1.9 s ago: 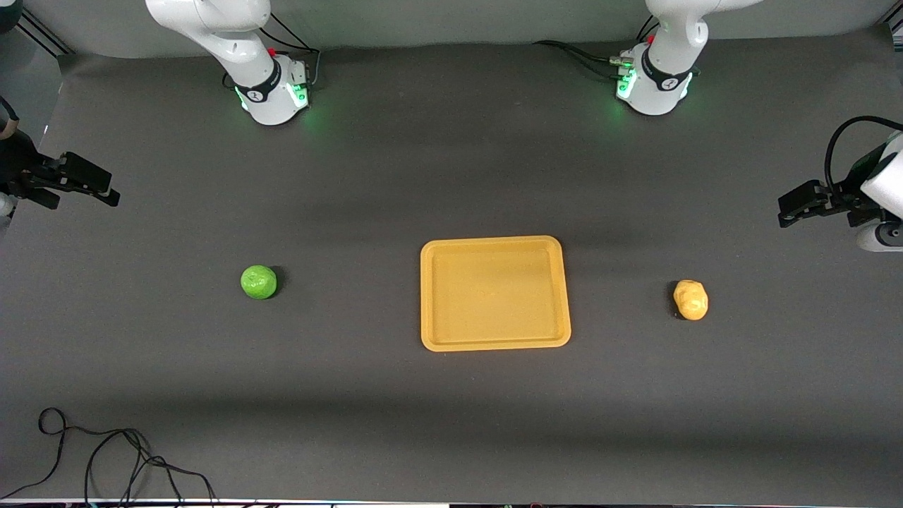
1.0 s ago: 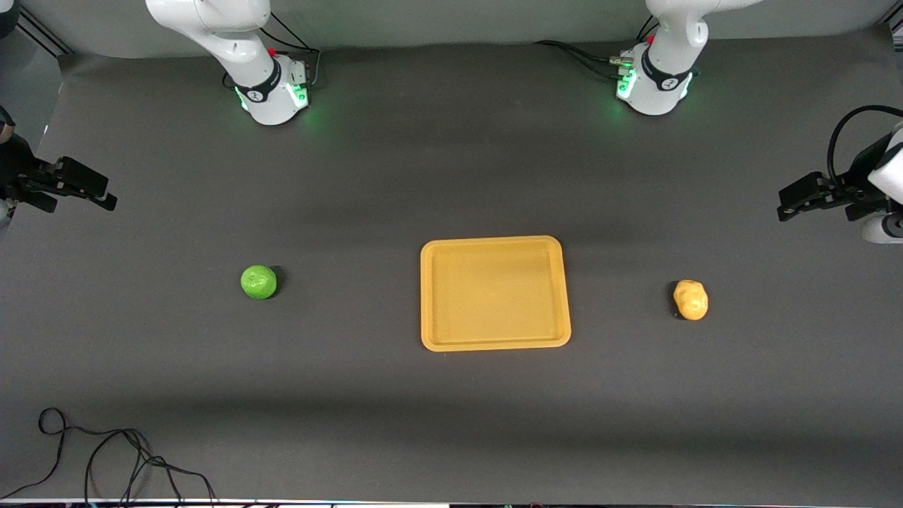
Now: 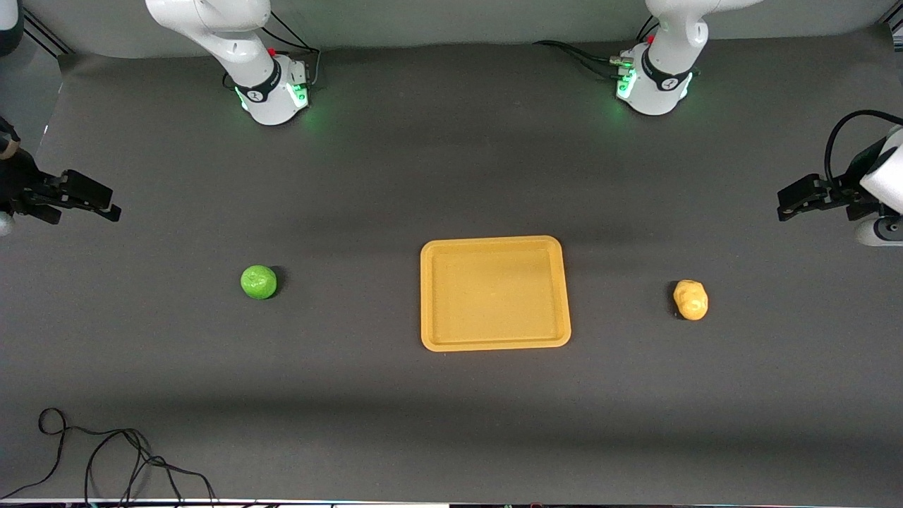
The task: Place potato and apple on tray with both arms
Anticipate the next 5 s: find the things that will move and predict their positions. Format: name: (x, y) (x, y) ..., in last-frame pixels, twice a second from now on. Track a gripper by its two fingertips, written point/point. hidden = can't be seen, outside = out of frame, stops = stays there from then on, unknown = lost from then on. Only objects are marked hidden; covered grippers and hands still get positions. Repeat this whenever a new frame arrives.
green apple: (258, 281) (258, 281) (258, 281) (258, 281) (258, 281) (258, 281) (258, 281) (260, 283) (262, 286) (265, 290) (286, 292)
yellow potato: (690, 299) (690, 299) (690, 299) (690, 299) (690, 299) (700, 296) (714, 291) hidden hidden hidden hidden
robot's left gripper: (783, 216)/(847, 215) (747, 257)/(802, 258) (699, 302)/(744, 304) (684, 304)/(724, 305) (677, 308)/(715, 308) (682, 308)/(707, 308) (694, 302)/(721, 303) (706, 284)/(738, 288) (629, 269)/(661, 272) (562, 278)/(591, 277) (527, 291)/(553, 289)
robot's right gripper: (62, 219)/(117, 216) (105, 231)/(157, 227) (160, 258)/(205, 254) (203, 276)/(243, 271) (225, 281)/(263, 276) (229, 280)/(266, 275) (237, 280)/(273, 276) (243, 282)/(271, 279) (221, 283)/(253, 280) (244, 287)/(278, 284) (258, 289)/(292, 286)

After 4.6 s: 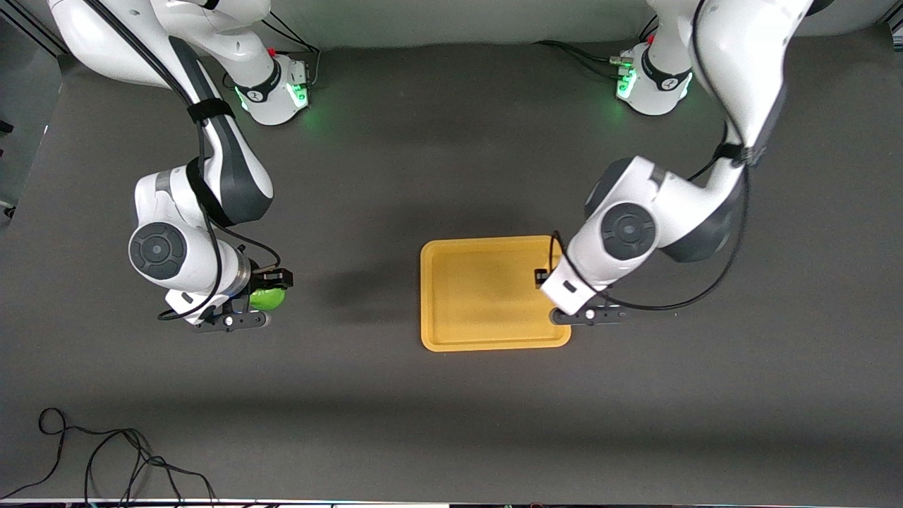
green apple: (265, 291) (294, 293) (323, 295) (360, 296) (396, 295) (433, 292) (469, 290) stops
robot's left gripper: (549, 286)/(577, 285) (529, 292)/(554, 290) (532, 291)/(557, 289) (529, 294)/(567, 289) (558, 317)/(599, 311) (638, 319)/(688, 315) (741, 286)/(799, 281) (806, 248)/(868, 243) (803, 218)/(866, 213) (815, 203)/(880, 195) (816, 201)/(880, 193)
robot's right gripper: (248, 288)/(282, 285) (269, 289)/(303, 286) (307, 290)/(341, 289) (338, 295)/(371, 296) (389, 291)/(422, 293) (449, 290)/(480, 292) (466, 286)/(496, 287) (461, 286)/(491, 287) (458, 285)/(487, 285) (454, 286)/(491, 288) (412, 292)/(453, 295)

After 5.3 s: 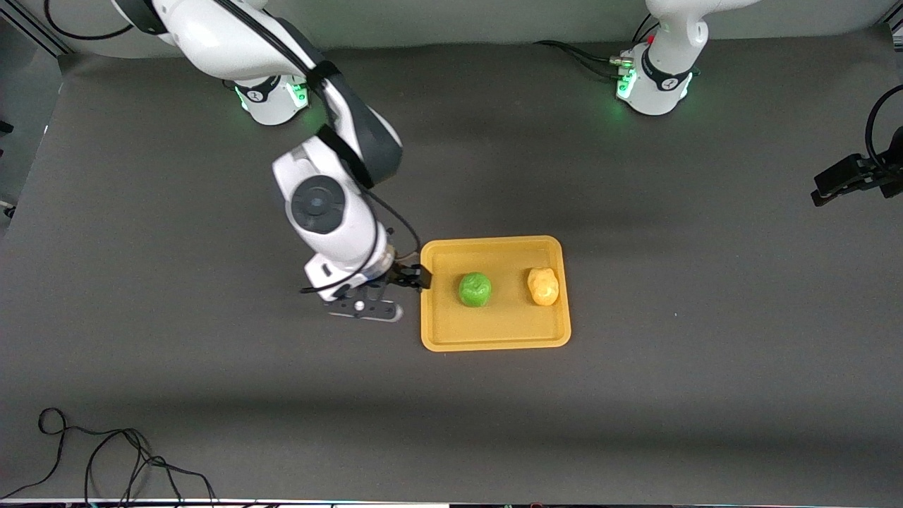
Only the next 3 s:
robot's left gripper: (817, 201)/(881, 193) (817, 197)/(881, 189) (808, 199)/(872, 192) (805, 201)/(868, 194) (804, 201)/(867, 195) stops
robot's right gripper: (376, 283)/(420, 288) (302, 278)/(348, 285) (184, 242)/(234, 246) (94, 204)/(148, 206) (66, 190)/(123, 188) (67, 207)/(122, 206) (81, 205)/(134, 206)

